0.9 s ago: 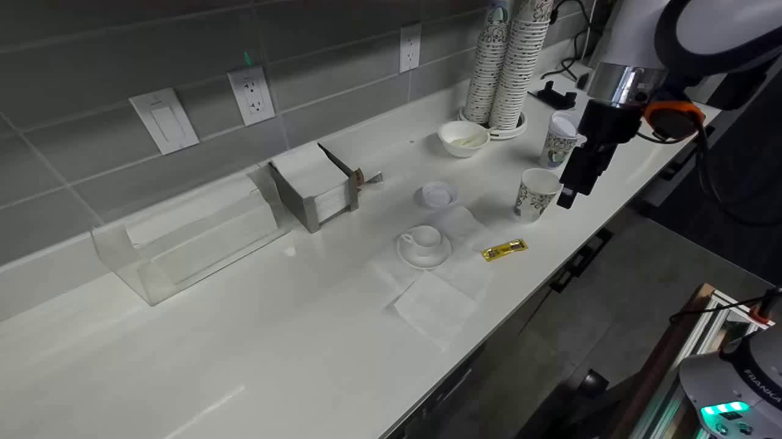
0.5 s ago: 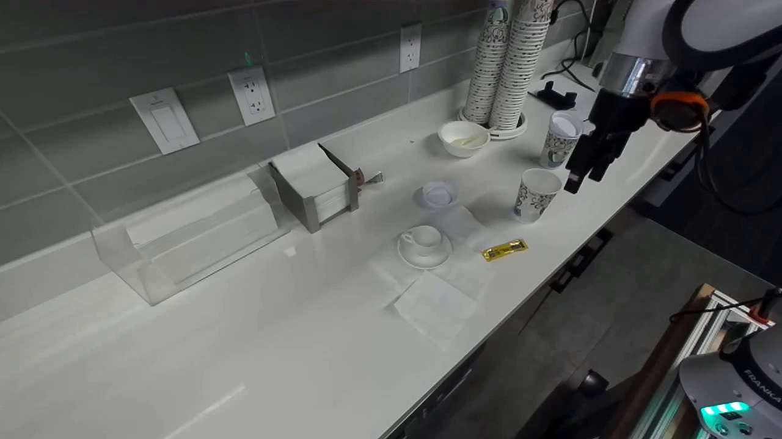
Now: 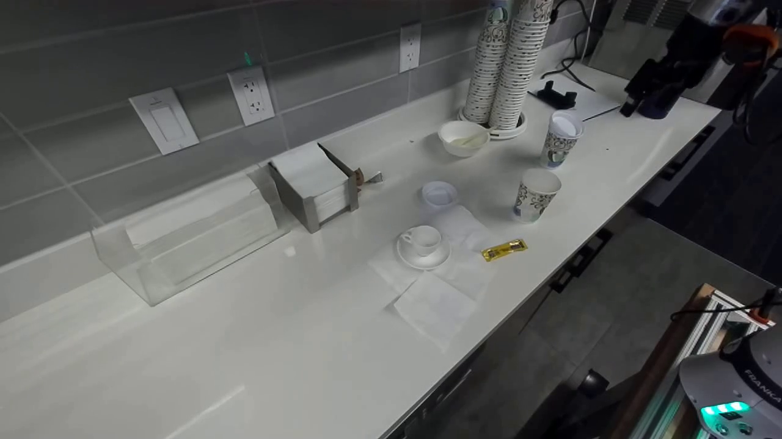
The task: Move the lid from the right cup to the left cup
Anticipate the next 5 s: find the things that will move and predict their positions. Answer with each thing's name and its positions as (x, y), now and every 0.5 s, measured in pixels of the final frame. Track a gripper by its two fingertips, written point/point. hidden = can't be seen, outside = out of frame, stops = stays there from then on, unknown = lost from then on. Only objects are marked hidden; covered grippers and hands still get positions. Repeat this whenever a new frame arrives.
gripper: (657, 110)/(625, 116) (620, 90)/(587, 95) (595, 111)/(562, 114) (591, 112)/(558, 115) (571, 123)/(551, 125) (564, 130)/(553, 132) (562, 130)/(562, 130) (568, 122)/(563, 123) (574, 118)/(551, 124) (597, 111)/(562, 114) (605, 122)/(575, 120)

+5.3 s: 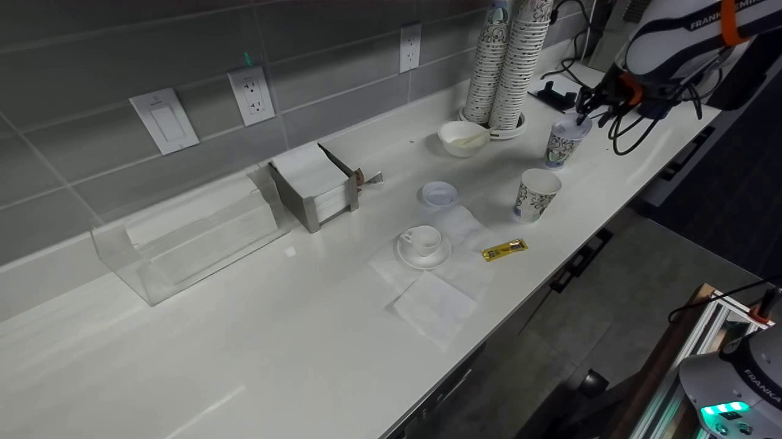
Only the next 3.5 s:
white plastic lid: (572, 126) (571, 120) (566, 122) (553, 136) (547, 167) (552, 165) stops
gripper: (600, 125)/(579, 123) (589, 128)/(586, 127) (594, 105)/(593, 105) (573, 131)/(572, 131) (563, 165)/(563, 165) (569, 165)/(569, 165) stops

